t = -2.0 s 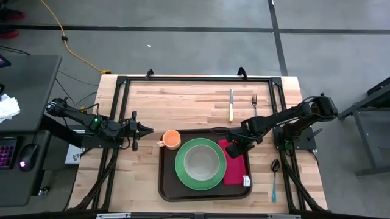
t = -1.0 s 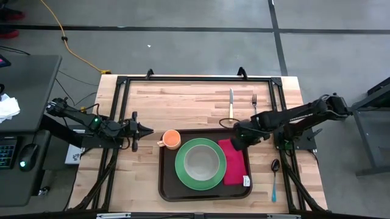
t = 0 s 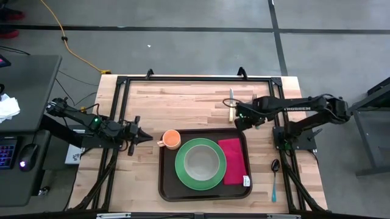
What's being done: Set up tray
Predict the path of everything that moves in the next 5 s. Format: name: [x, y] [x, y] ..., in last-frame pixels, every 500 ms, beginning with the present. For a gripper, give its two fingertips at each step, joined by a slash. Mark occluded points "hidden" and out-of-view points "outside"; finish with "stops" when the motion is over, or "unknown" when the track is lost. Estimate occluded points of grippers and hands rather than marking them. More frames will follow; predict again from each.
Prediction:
robot's right gripper: [247, 125]/[251, 124] [250, 112]/[254, 111] [251, 107]/[255, 106] [251, 109]/[255, 108] [252, 107]/[256, 106] [253, 115]/[258, 115] [251, 112]/[256, 111] [253, 111]/[255, 111] [254, 112]/[254, 112] [252, 109]/[252, 109] [251, 106]/[251, 106]

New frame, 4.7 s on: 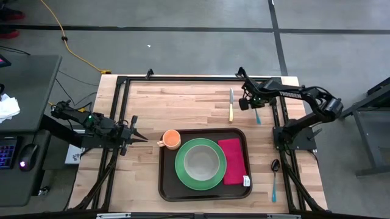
fork with teal handle: [255, 108] [251, 113] [247, 119] [243, 128] [239, 137] [237, 146] [235, 154] [233, 159] stops
robot's right gripper: [252, 107]/[252, 107] [249, 108]/[249, 108] [245, 117]/[245, 116] [243, 128]/[243, 128] [237, 136]/[237, 136] [235, 144]/[235, 144] [233, 152]/[233, 152] [230, 159]/[230, 159] [232, 156]/[232, 156] [231, 157]/[231, 157] [230, 159]/[230, 159]

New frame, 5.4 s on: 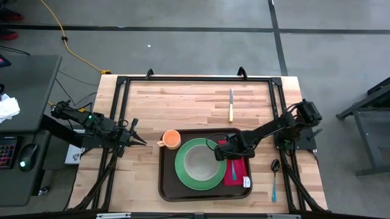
robot's right gripper: [230, 160]/[230, 160] [231, 160]/[231, 160] [233, 158]/[233, 158] [233, 157]/[233, 157] [232, 158]/[232, 158] [232, 159]/[232, 159] [231, 160]/[232, 160] [232, 163]/[235, 163] [233, 160]/[236, 159] [237, 130]/[240, 130] [238, 119]/[241, 119]

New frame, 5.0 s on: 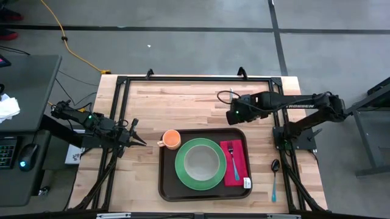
robot's right gripper: [238, 119]/[241, 119] [250, 138]/[253, 137] [255, 151]/[258, 150] [263, 166]/[266, 165] [263, 178]/[267, 177] [269, 185]/[272, 184] [272, 185]/[276, 184] [272, 183]/[275, 182] [272, 182]/[275, 181] [270, 181]/[273, 180] [269, 179]/[270, 179]

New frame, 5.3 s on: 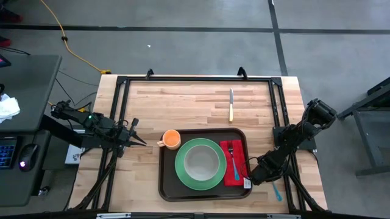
spoon with teal handle: [272, 180] [271, 177] [269, 174] [268, 171] [254, 167] [240, 162] [234, 161] [231, 160] stops
robot's right gripper: [269, 178]/[270, 178] [269, 178]/[269, 178] [266, 174]/[266, 174] [266, 172]/[266, 172] [256, 169]/[256, 169] [239, 162]/[239, 162] [231, 162]/[231, 162] [229, 163]/[230, 163] [227, 160]/[227, 160] stops

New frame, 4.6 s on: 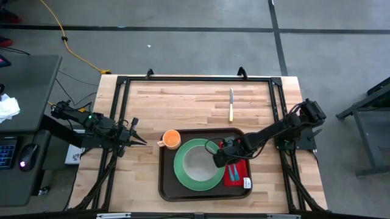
robot's right gripper: [226, 162]/[226, 162] [226, 163]/[226, 163] [227, 163]/[227, 163] [227, 163]/[227, 163] [226, 162]/[227, 162] [227, 164]/[228, 164] [229, 159]/[231, 159] [234, 138]/[235, 138] [233, 134]/[234, 134] [230, 146]/[231, 146] [228, 154]/[230, 154]

